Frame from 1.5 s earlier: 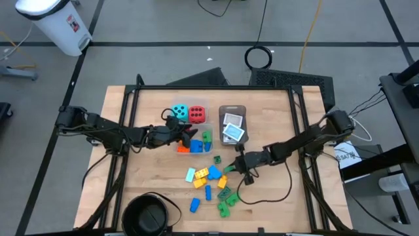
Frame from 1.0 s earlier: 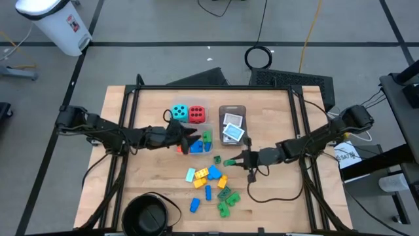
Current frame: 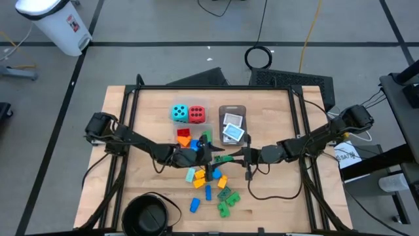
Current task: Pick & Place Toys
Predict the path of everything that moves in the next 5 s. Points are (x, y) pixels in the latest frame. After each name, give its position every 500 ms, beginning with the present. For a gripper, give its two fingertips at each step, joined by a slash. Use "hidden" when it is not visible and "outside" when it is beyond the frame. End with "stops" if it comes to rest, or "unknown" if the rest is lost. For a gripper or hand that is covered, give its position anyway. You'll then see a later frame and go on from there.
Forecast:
narrow green brick: (227, 159) (216, 153) (206, 148) (199, 144) (201, 145) (202, 146) (202, 146) (202, 146) (203, 146) hidden hidden
green arch brick: (232, 199) (232, 199) (232, 199) (232, 199) (232, 199) (232, 199) (231, 197) (234, 189) (236, 176) (232, 166) (230, 163)
robot's left gripper: (225, 150)/(227, 162) (224, 150)/(225, 154) (200, 140)/(202, 143) (196, 140)/(200, 148) (196, 137)/(204, 150) (199, 137)/(206, 149) (200, 137)/(207, 148) (200, 137)/(207, 148) (203, 140)/(210, 150) (220, 149)/(223, 160) (238, 161)/(238, 176)
robot's right gripper: (227, 159)/(227, 158) (228, 161)/(228, 156) (229, 168)/(229, 156) (235, 188)/(231, 175) (238, 202)/(233, 190) (239, 202)/(234, 194) (237, 201)/(234, 195) (236, 196)/(236, 196) (238, 183)/(238, 183) (231, 168)/(231, 168) (231, 170)/(231, 170)

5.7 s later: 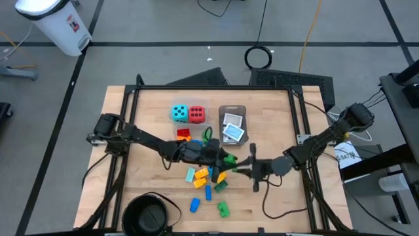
green arch brick: (230, 162) (207, 146) (192, 138) stops
small dark green brick: hidden hidden (217, 159) (217, 159) (217, 159) hidden hidden hidden (242, 169) stops
robot's left gripper: (237, 162)/(237, 167) (205, 141)/(207, 145) (197, 132)/(202, 138) (199, 136)/(203, 147) (196, 140)/(198, 153) stops
robot's right gripper: (232, 167)/(232, 165) (241, 165)/(242, 154) (237, 162)/(239, 150) (237, 162)/(238, 151) (219, 169)/(219, 161) (214, 161)/(214, 160) (228, 164)/(228, 164) (238, 172)/(238, 168) (241, 174)/(239, 162) (242, 172)/(240, 165) (240, 170)/(239, 166)

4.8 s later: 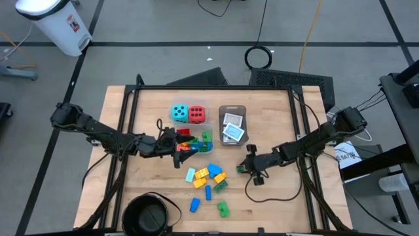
small dark green brick: (240, 169) (239, 167) (238, 165) (238, 165) (240, 170) (233, 162) (232, 161) (222, 154) (208, 145) (200, 140) (202, 141)
robot's left gripper: (195, 138)/(198, 150) (198, 142)/(202, 153) (201, 142)/(205, 151) (202, 141)/(206, 152) (202, 141)/(206, 151) (210, 149)/(213, 160) (232, 153)/(236, 165) (237, 157)/(238, 162) (213, 143)/(214, 146) (202, 139)/(206, 142) (205, 137)/(209, 142)
robot's right gripper: (241, 171)/(240, 166) (238, 169)/(238, 168) (238, 169)/(238, 161) (236, 172)/(236, 160) (237, 172)/(236, 167) (229, 166)/(228, 161) (229, 162)/(230, 158) (229, 162)/(230, 156) (232, 165)/(235, 153) (226, 172)/(227, 160) (228, 185)/(225, 173)

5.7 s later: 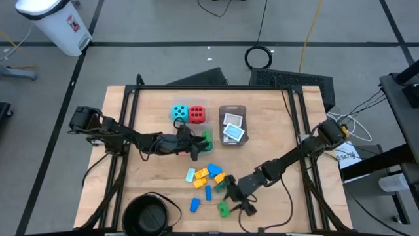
green arch brick: (223, 209) (225, 210) (238, 168) (241, 160) (240, 159) (238, 158) (240, 156) (239, 162) (239, 164) (240, 177) (241, 182)
robot's right gripper: (229, 211)/(223, 202) (229, 211)/(225, 205) (235, 178)/(234, 172) (241, 169)/(242, 159) (242, 170)/(243, 158) (242, 164)/(243, 159) (242, 162)/(242, 162) (244, 179)/(244, 179) (245, 164)/(245, 159) (245, 176)/(243, 167) (243, 180)/(240, 169)

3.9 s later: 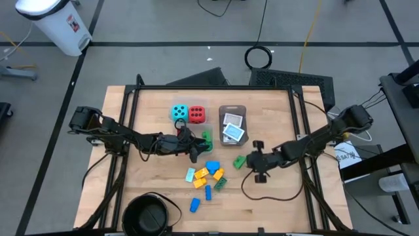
green arch brick: (239, 162) (240, 174) (241, 182) (241, 182) (240, 180) (238, 177) (238, 176) (236, 173) (232, 167) (228, 160) (226, 157)
robot's left gripper: (206, 141)/(209, 146) (206, 141)/(210, 146) (206, 140)/(210, 146) (206, 140)/(210, 146) (206, 140)/(210, 146) (206, 141)/(210, 146) (206, 140)/(210, 146) (206, 140)/(210, 146) (206, 141)/(210, 147) (216, 152)/(218, 159) (221, 151)/(224, 161)
robot's right gripper: (246, 167)/(246, 162) (244, 170)/(243, 161) (241, 177)/(239, 167) (251, 197)/(247, 186) (245, 202)/(241, 192) (239, 189)/(236, 178) (240, 181)/(237, 169) (240, 183)/(237, 176) (232, 176)/(230, 170) (226, 156)/(226, 150) (227, 159)/(227, 153)

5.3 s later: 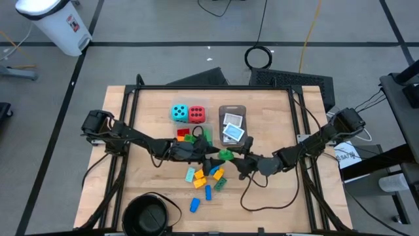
green arch brick: (225, 155) (224, 153) (222, 150) (210, 140) (200, 140) stops
wide blue brick: (212, 167) (212, 167) (212, 167) (212, 167) (212, 167) (212, 167) (212, 167) (214, 167) (217, 168) (222, 169) (226, 171)
yellow brick: (219, 174) (219, 174) (219, 174) (219, 174) (219, 174) (219, 174) (219, 174) hidden hidden hidden (247, 173)
robot's left gripper: (221, 151)/(225, 162) (222, 151)/(226, 161) (224, 153)/(226, 157) (209, 140)/(212, 144) (199, 139)/(203, 143) (196, 140)/(206, 149) (202, 139)/(208, 147) stops
robot's right gripper: (226, 156)/(227, 150) (225, 156)/(226, 149) (225, 159)/(226, 151) (233, 161)/(235, 151) (235, 160)/(237, 150) (233, 164)/(234, 153) (218, 184)/(215, 173) (212, 172)/(212, 163) (226, 178)/(224, 169) (223, 177)/(222, 163) (226, 175)/(225, 164)

